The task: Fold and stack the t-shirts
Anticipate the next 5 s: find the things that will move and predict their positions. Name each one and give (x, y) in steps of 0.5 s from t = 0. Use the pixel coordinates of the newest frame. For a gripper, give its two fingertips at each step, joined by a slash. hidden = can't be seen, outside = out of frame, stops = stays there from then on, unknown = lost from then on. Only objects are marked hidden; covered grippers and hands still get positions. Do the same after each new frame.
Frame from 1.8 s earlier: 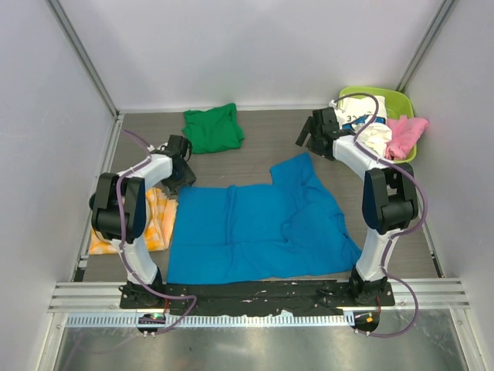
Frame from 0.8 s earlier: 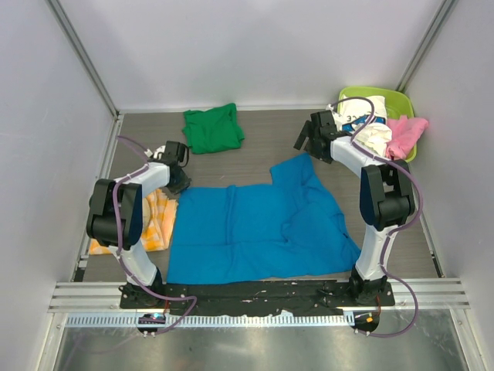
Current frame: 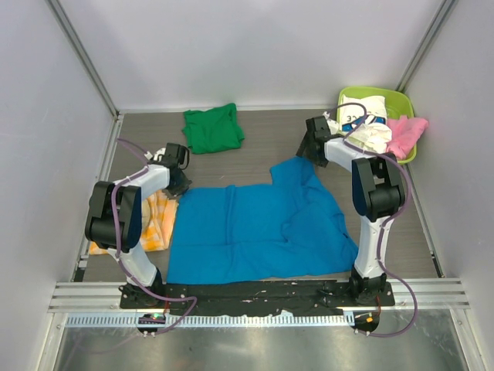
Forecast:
blue t-shirt: (261, 229) (261, 229) (261, 229) (262, 227) (265, 227) (265, 237) (265, 242) stops
robot's left gripper: (183, 192)/(183, 192) (183, 192)/(183, 192) (183, 192)/(183, 192) (180, 192)/(180, 191) (173, 187)/(173, 187) (170, 209)/(170, 209) (171, 224)/(171, 224) (169, 228)/(170, 227) (165, 231)/(179, 220) (166, 210)/(187, 193) (172, 210)/(193, 194)
robot's right gripper: (303, 156)/(318, 163) (309, 156)/(313, 157) (310, 154)/(310, 154) (318, 146)/(318, 146) (341, 149)/(342, 150) (345, 188)/(345, 188) (335, 219)/(335, 219) (342, 236)/(342, 237) (326, 242)/(342, 248) (299, 216)/(315, 219) (296, 217)/(309, 219)

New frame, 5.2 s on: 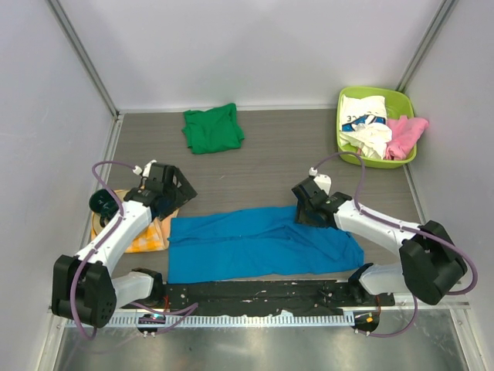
blue t-shirt: (265, 243) (265, 243) (264, 244) (261, 248) (261, 249) (261, 249) (261, 248) (260, 242) (261, 223) (262, 214) (262, 212)
robot's left gripper: (172, 210)/(193, 194) (172, 210)/(193, 194) (172, 212)/(193, 196) (172, 213)/(193, 197) (174, 213)/(195, 198) (200, 210)/(223, 200) (196, 226)/(219, 216) (195, 219)/(218, 210) (190, 202)/(211, 190) (193, 195)/(215, 183) (185, 179)/(207, 164)
robot's right gripper: (299, 219)/(312, 221) (308, 222)/(308, 222) (303, 223)/(303, 223) (289, 261)/(291, 261) (289, 225)/(315, 224) (301, 212)/(325, 217) (304, 213)/(328, 218) (311, 216)/(335, 221) (314, 194)/(336, 201) (317, 174)/(341, 182) (296, 177)/(318, 190)

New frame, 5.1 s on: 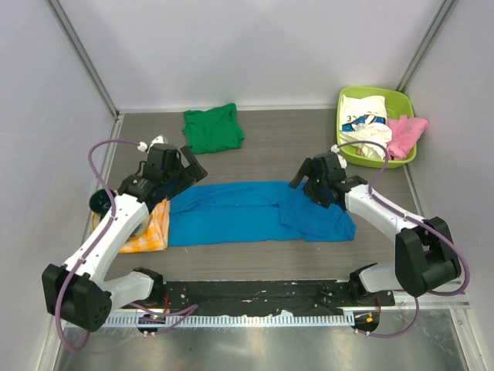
blue t-shirt: (262, 212) (262, 212) (254, 200) (246, 187) (245, 176) (246, 176) (257, 187) (266, 206) stops
robot's left gripper: (183, 187)/(205, 172) (180, 196)/(203, 182) (180, 202)/(203, 188) (181, 206)/(204, 193) (195, 215)/(219, 204) (203, 224)/(227, 215) (243, 257)/(269, 256) (302, 281)/(331, 290) (287, 243)/(317, 252) (190, 204)/(217, 198) (190, 210)/(218, 204)
robot's right gripper: (291, 184)/(312, 198) (284, 179)/(304, 192) (277, 168)/(296, 179) (251, 131)/(269, 140) (267, 109)/(289, 117) (277, 126)/(300, 133) (287, 128)/(311, 135) (301, 136)/(328, 143) (302, 147)/(329, 154) (267, 155)/(287, 163) (254, 150)/(272, 158)

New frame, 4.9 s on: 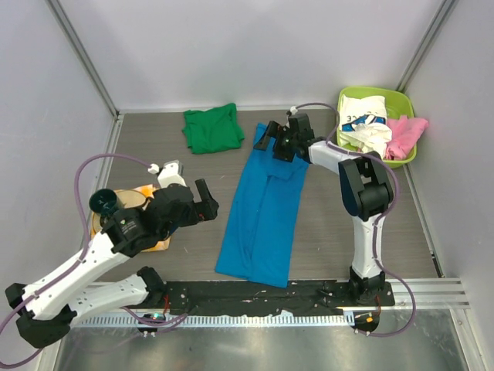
blue t-shirt: (266, 206) (264, 202) (261, 187) (261, 187) (261, 187) (261, 187) (261, 187) (261, 187) (262, 187) (264, 193) (265, 193)
robot's left gripper: (189, 209)/(217, 203) (194, 205)/(220, 197) (200, 211)/(224, 201) (203, 235)/(225, 225) (214, 245)/(233, 236) (219, 245)/(233, 237) (224, 246)/(229, 244) (225, 248)/(225, 248) (228, 249)/(229, 248) (236, 259)/(237, 259) (235, 255)/(236, 254)
robot's right gripper: (255, 148)/(272, 156) (248, 144)/(265, 151) (240, 131)/(257, 139) (268, 123)/(290, 129) (279, 191)/(304, 195) (281, 226)/(304, 231) (284, 232)/(305, 237) (282, 247)/(300, 252) (280, 255)/(286, 257) (289, 259)/(290, 259) (288, 244)/(288, 244)

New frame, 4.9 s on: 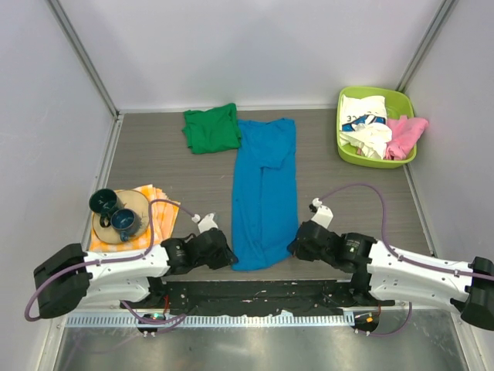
blue t-shirt: (265, 194) (264, 181) (265, 175) (265, 171) stops
robot's left gripper: (236, 258)/(236, 258) (231, 227)/(231, 227) (240, 204)/(240, 204) (240, 188)/(240, 187) (236, 176)/(242, 173) (219, 162)/(237, 148) (224, 207)/(246, 197) (228, 207)/(245, 199) (232, 211)/(244, 205) (234, 214)/(241, 210) (240, 212)/(240, 211)
robot's right gripper: (290, 248)/(290, 248) (291, 226)/(291, 226) (297, 204)/(298, 204) (292, 190)/(292, 191) (289, 171)/(293, 173) (284, 150)/(302, 160) (294, 178)/(312, 185) (297, 201)/(314, 208) (295, 207)/(311, 213) (291, 205)/(306, 211) (289, 202)/(303, 207)

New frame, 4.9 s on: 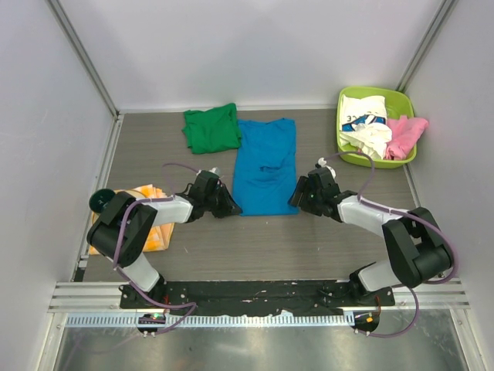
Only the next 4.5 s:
blue t-shirt: (265, 169) (265, 169) (266, 170) (267, 194) (263, 201) (261, 193) (262, 185) (264, 178) (265, 174) (264, 173)
robot's left gripper: (240, 212)/(241, 211) (240, 212)/(241, 211) (239, 214)/(239, 214) (247, 243)/(247, 242) (231, 253)/(231, 252) (227, 217)/(228, 217) (236, 187)/(236, 186) (239, 166)/(239, 166) (231, 155)/(239, 151) (212, 154)/(233, 143)
robot's right gripper: (289, 202)/(304, 208) (287, 205)/(295, 208) (290, 212)/(290, 212) (293, 238)/(293, 238) (293, 242)/(293, 242) (285, 214)/(285, 214) (293, 188)/(293, 188) (289, 164)/(290, 164) (280, 147)/(290, 151) (278, 134)/(300, 142)

